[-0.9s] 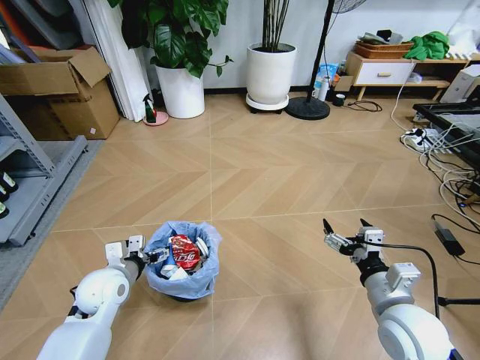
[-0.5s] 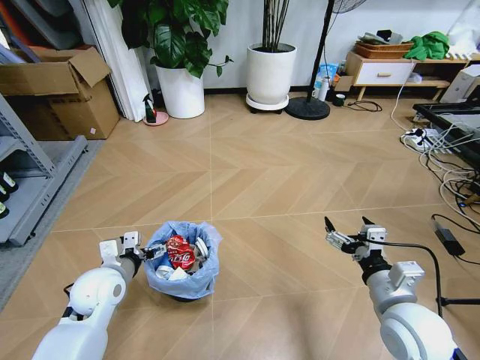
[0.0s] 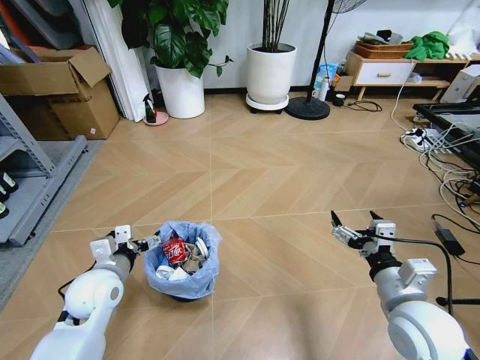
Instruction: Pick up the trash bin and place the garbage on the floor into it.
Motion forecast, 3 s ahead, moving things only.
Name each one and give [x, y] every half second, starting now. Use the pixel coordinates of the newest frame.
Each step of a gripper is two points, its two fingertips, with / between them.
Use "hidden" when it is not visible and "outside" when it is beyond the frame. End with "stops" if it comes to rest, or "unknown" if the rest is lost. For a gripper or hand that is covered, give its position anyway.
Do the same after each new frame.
robot's left gripper: [131, 236]/[158, 231] [117, 226]/[148, 220] [114, 232]/[149, 227] [116, 240]/[151, 235] stops
robot's right gripper: [370, 212]/[336, 212] [396, 222]/[358, 219] [413, 226]/[369, 225] stops

